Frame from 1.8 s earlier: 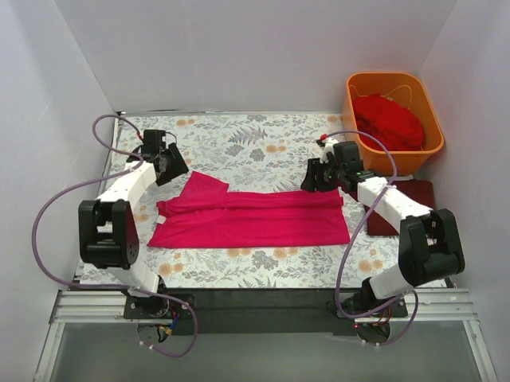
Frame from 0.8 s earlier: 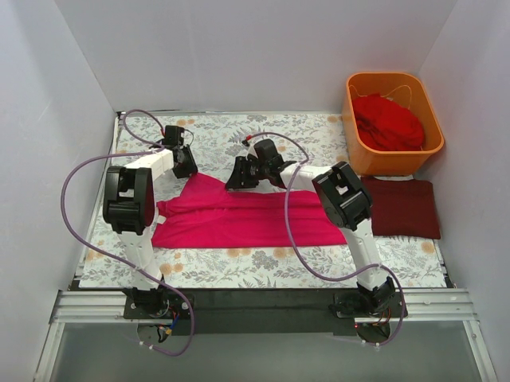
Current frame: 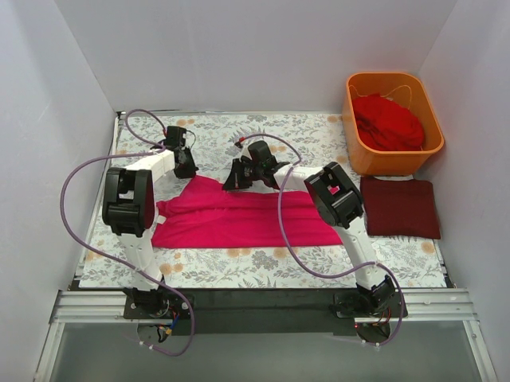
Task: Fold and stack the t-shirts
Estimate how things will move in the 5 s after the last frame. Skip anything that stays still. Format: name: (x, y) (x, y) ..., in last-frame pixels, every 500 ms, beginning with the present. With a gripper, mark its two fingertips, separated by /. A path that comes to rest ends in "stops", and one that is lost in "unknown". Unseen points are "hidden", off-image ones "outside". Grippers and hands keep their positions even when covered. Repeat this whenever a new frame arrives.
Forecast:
robot's left gripper: (193, 176)/(194, 175) (184, 178)/(186, 178) (184, 205)/(186, 204) (185, 222)/(187, 221) (192, 242)/(194, 241) (194, 246)/(197, 243) (165, 224)/(179, 210) (158, 220)/(167, 211) (160, 208)/(167, 201) (160, 200)/(162, 199) (154, 197)/(156, 195)
robot's right gripper: (223, 188)/(223, 188) (216, 192)/(216, 192) (222, 213)/(222, 213) (222, 220)/(222, 220) (226, 224)/(226, 224) (231, 229)/(233, 227) (262, 202)/(268, 197) (318, 195)/(325, 195) (323, 190)/(331, 190) (326, 197)/(332, 199) (326, 194)/(333, 196)

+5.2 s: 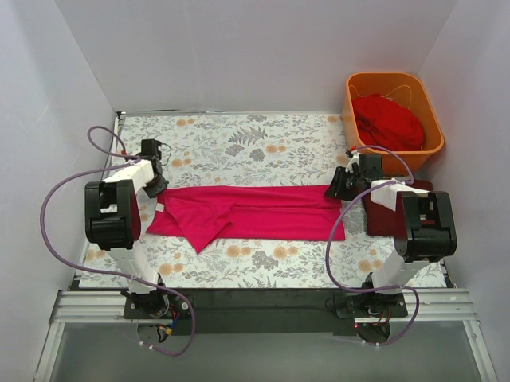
robot's left gripper: (153, 196)/(157, 193) (150, 182)/(165, 170) (161, 198)/(170, 191) (159, 192)/(160, 191) (153, 191)/(158, 187) (166, 183)/(177, 177) (173, 209)/(180, 205) (168, 213)/(176, 208) stops
robot's right gripper: (326, 194)/(333, 196) (321, 192)/(328, 192) (317, 193)/(324, 192) (320, 194)/(328, 194) (325, 190)/(332, 190) (313, 184)/(318, 183) (315, 182)/(320, 181) (318, 175)/(324, 175) (293, 183)/(297, 181) (287, 185)/(291, 183) (303, 176)/(307, 174)

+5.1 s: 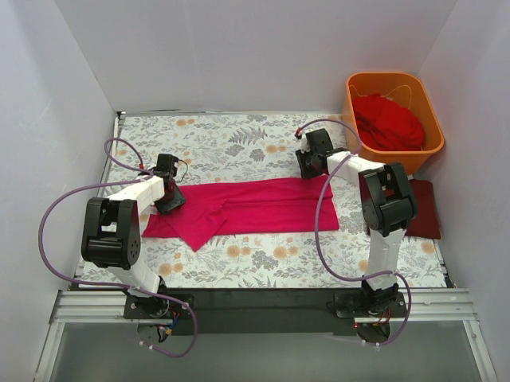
robot's left gripper: (167, 213)/(177, 208) (167, 213)/(177, 207) (167, 213)/(177, 208) (166, 215)/(178, 208) (173, 212)/(187, 205) (189, 217)/(199, 213) (187, 222)/(196, 219) (182, 215)/(201, 207) (171, 220)/(188, 211) (174, 218)/(191, 208) (178, 214)/(195, 203)
robot's right gripper: (303, 176)/(308, 174) (311, 175)/(316, 174) (319, 198)/(323, 198) (327, 198)/(335, 198) (317, 182)/(321, 182) (310, 185)/(314, 185) (320, 179)/(324, 179) (318, 180)/(325, 180) (310, 192)/(317, 191) (327, 193)/(334, 193) (294, 187)/(300, 186)

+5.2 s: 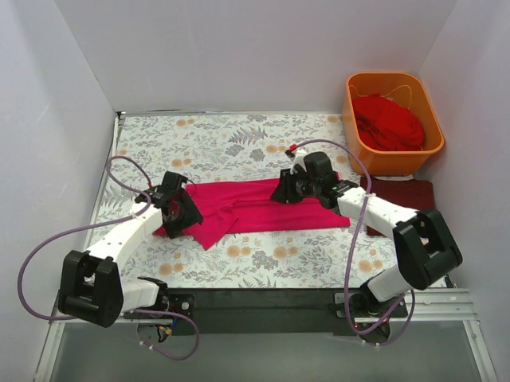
robot's left gripper: (183, 234)/(199, 223) (189, 249)/(205, 239) (193, 250)/(207, 241) (199, 250)/(207, 244) (203, 249)/(207, 246) (202, 247)/(203, 246) (198, 242)/(200, 241) (191, 226)/(192, 225) (182, 211)/(184, 210) (179, 201)/(181, 200) (175, 200)/(185, 194)
robot's right gripper: (271, 197)/(276, 196) (238, 220)/(243, 219) (233, 216)/(237, 215) (235, 216)/(235, 216) (235, 216)/(235, 216) (236, 217)/(236, 217) (237, 219)/(237, 219) (225, 201)/(225, 201) (227, 205)/(227, 205) (226, 198)/(228, 197) (227, 197)/(230, 196)

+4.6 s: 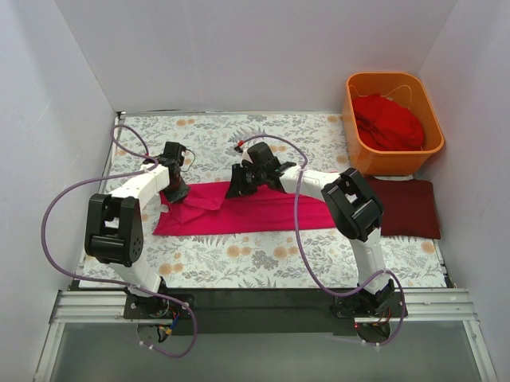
robot's left gripper: (178, 202)/(180, 201) (175, 199)/(186, 192) (182, 212)/(185, 210) (189, 222)/(192, 220) (188, 224)/(191, 222) (188, 224)/(191, 222) (182, 221)/(189, 216) (175, 221)/(184, 215) (177, 201)/(186, 195) (188, 164)/(205, 155) (193, 161)/(209, 152)
robot's right gripper: (226, 197)/(228, 196) (226, 201)/(228, 199) (217, 217)/(218, 216) (219, 219)/(219, 218) (214, 205)/(215, 204) (224, 193)/(225, 192) (238, 195)/(241, 194) (286, 203)/(295, 200) (291, 237)/(301, 232) (267, 261)/(276, 256) (283, 243)/(290, 239)

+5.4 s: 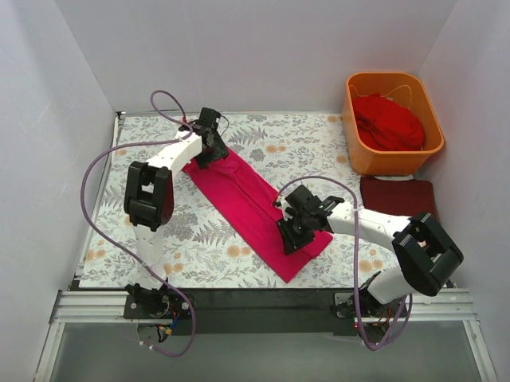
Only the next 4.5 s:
bright pink t-shirt: (256, 213) (254, 216) (252, 212) (250, 209) (250, 209) (250, 209) (250, 209) (245, 210) stops
robot's left gripper: (208, 167)/(222, 159) (209, 173)/(222, 167) (190, 157)/(199, 150) (192, 157)/(201, 151) (195, 161)/(199, 159) (188, 157)/(191, 156) (183, 161)/(189, 158) (186, 152)/(192, 149) (187, 150)/(198, 144) (206, 148)/(214, 145)
robot's right gripper: (285, 253)/(291, 249) (268, 278)/(273, 274) (261, 255)/(266, 251) (266, 257)/(271, 253) (265, 256)/(270, 252) (267, 259)/(272, 255) (269, 263)/(274, 260) (256, 278)/(260, 274) (254, 258)/(262, 252) (272, 253)/(280, 247)

